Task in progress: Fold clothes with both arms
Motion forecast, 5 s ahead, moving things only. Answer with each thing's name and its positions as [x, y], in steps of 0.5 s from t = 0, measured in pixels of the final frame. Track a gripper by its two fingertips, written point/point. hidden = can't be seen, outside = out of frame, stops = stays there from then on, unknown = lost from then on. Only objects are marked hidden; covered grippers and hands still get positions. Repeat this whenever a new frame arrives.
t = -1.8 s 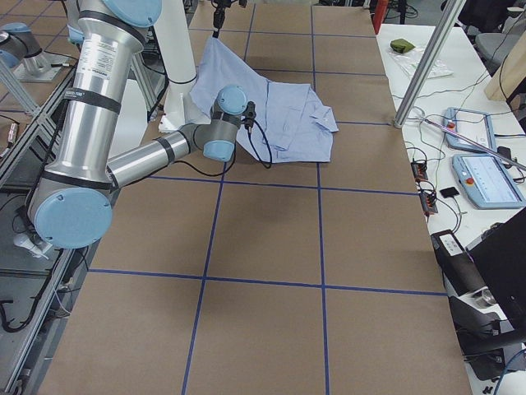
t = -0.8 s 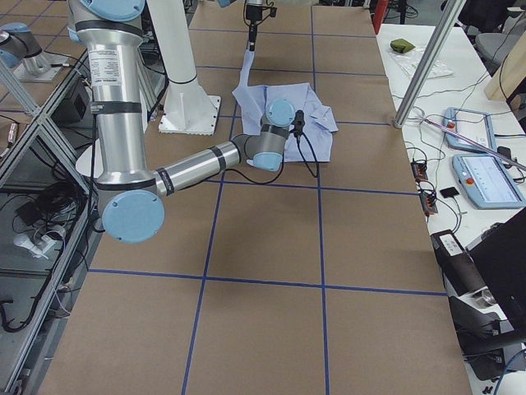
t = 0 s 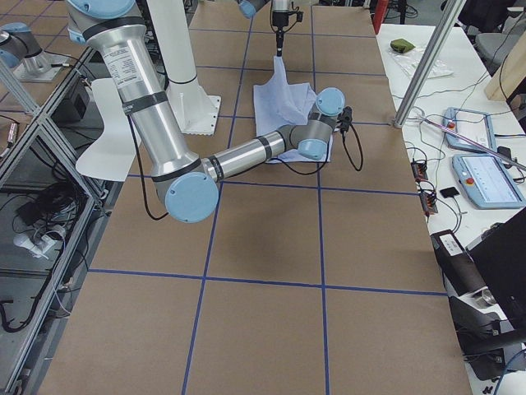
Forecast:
robot's left gripper: [281, 57]/[281, 57] [298, 56]/[298, 56] [307, 66]/[307, 66] [308, 69]/[308, 69] [309, 71]/[309, 71] [309, 69]/[309, 72] [309, 65]/[309, 69] stops
robot's right gripper: [315, 126]/[315, 126] [323, 126]/[323, 126] [327, 136]/[327, 136] [331, 141]/[331, 141] [330, 145]/[330, 145] [332, 141]/[329, 154] [323, 136]/[318, 155] [293, 142]/[289, 162] [281, 148]/[278, 167] [278, 149]/[275, 165] [276, 153]/[275, 160]

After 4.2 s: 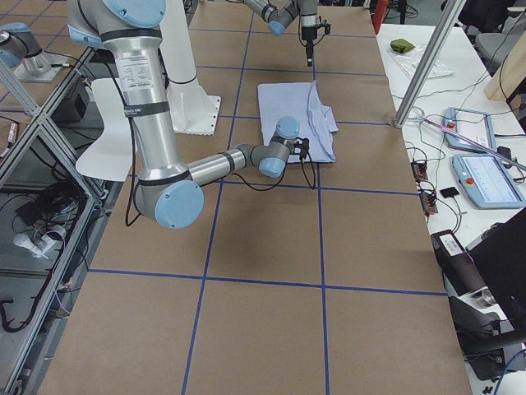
light blue shirt: [296, 123] [295, 123] [295, 124] [286, 127] [269, 134] [252, 141] [248, 143] stops
robot's left gripper: [309, 63]/[309, 67] [309, 63]/[309, 67] [309, 63]/[309, 67] [309, 63]/[309, 67] [309, 62]/[309, 66] [309, 62]/[309, 66] [307, 61]/[307, 64] [287, 67]/[288, 68] [260, 86]/[264, 90] [246, 95]/[252, 101] [246, 96]/[252, 102]
robot's right gripper: [280, 148]/[276, 166] [277, 151]/[274, 164] [275, 155]/[275, 156] [257, 154]/[257, 154] [224, 148]/[224, 148] [192, 135]/[192, 135] [196, 126]/[195, 135] [229, 102]/[228, 124] [246, 93]/[246, 116] stops

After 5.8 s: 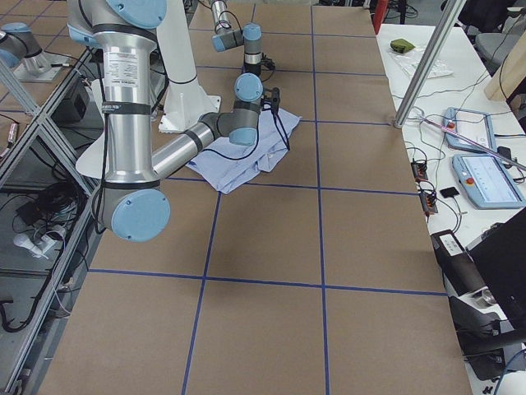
light blue shirt: [246, 145] [246, 145] [247, 144] [257, 139] [276, 127] [284, 126] [292, 125] [301, 124] stops
robot's left gripper: [251, 96]/[256, 101] [252, 99]/[254, 101] [254, 99]/[254, 99] [279, 91]/[279, 91] [316, 89]/[316, 89] [341, 95]/[341, 95] [350, 94]/[350, 95] [348, 84]/[354, 87] [330, 69]/[335, 72] [308, 56]/[312, 59] [295, 58]/[299, 61]
robot's right gripper: [251, 97]/[250, 120] [252, 98]/[251, 120] [254, 98]/[253, 121] [261, 99]/[260, 122] [266, 101]/[264, 124] [269, 103]/[267, 126] [272, 106]/[269, 129] [282, 106]/[279, 129] [289, 104]/[286, 124] [297, 112]/[296, 129] [300, 121]/[299, 136]

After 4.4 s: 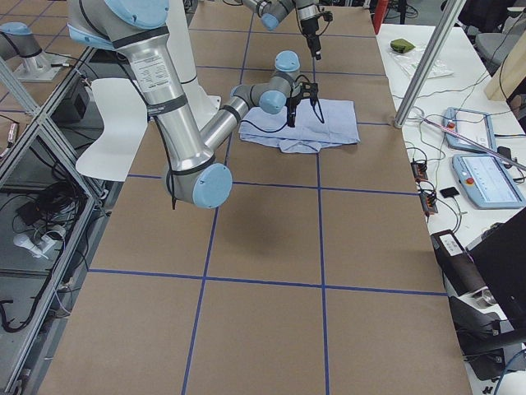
robot's left gripper: [314, 58]/[318, 61] [297, 58]/[300, 61] [293, 60]/[296, 63] [293, 61]/[296, 64] [292, 63]/[294, 66] [289, 65]/[292, 68] [287, 67]/[290, 70] [286, 67]/[289, 71] [283, 70]/[286, 73] [262, 84]/[267, 88] [253, 88]/[260, 92]
robot's right gripper: [294, 109]/[292, 127] [300, 119]/[299, 134] [298, 125]/[297, 138] [293, 128]/[293, 140] [291, 130]/[290, 142] [289, 132]/[289, 143] [288, 139]/[287, 151] [292, 151]/[293, 163] [292, 140]/[293, 153] [281, 121]/[281, 136] [272, 109]/[270, 125]

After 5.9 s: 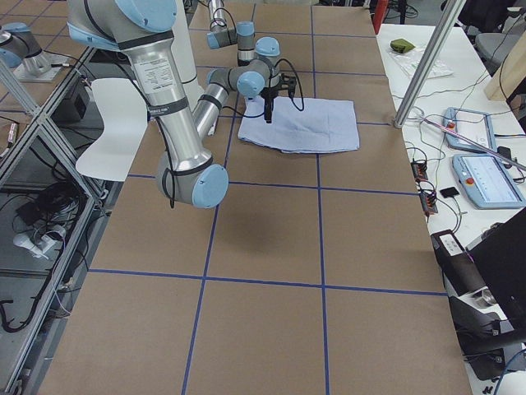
robot's right gripper: [271, 107]/[269, 123] [271, 107]/[269, 123] [271, 108]/[269, 123] [271, 108]/[269, 124] [271, 108]/[269, 124] [268, 108]/[266, 124] [260, 109]/[256, 125] [252, 114]/[243, 128] [249, 125]/[238, 136] stops

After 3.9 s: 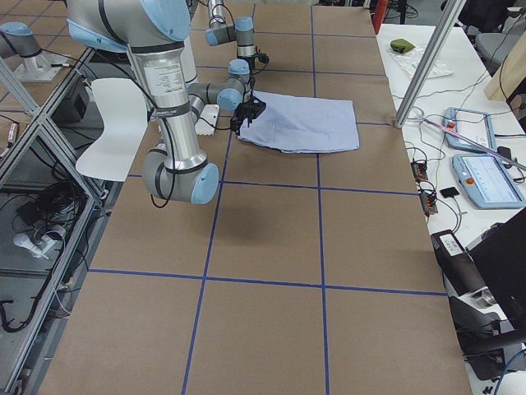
light blue shirt: [299, 123] [299, 123] [299, 123] [299, 123] [299, 123] [299, 123] [299, 123] [300, 123] [301, 122] [302, 122] [289, 121]
robot's left gripper: [249, 96]/[249, 96] [249, 96]/[249, 96] [249, 96]/[249, 96] [249, 97]/[249, 97] [249, 97]/[249, 97] [250, 97]/[250, 97] [250, 97]/[250, 97] [250, 97]/[250, 97] [250, 97]/[250, 97] [248, 90]/[248, 90] [239, 78]/[239, 78]
robot's right gripper: [249, 124]/[238, 135] [251, 127]/[240, 138] [250, 128]/[239, 139] [247, 130]/[236, 140] [246, 133]/[236, 143] [246, 133]/[237, 142] [247, 134]/[238, 142] [246, 135]/[244, 137] [248, 131]/[247, 131] [248, 122]/[247, 122] [237, 110]/[237, 111]

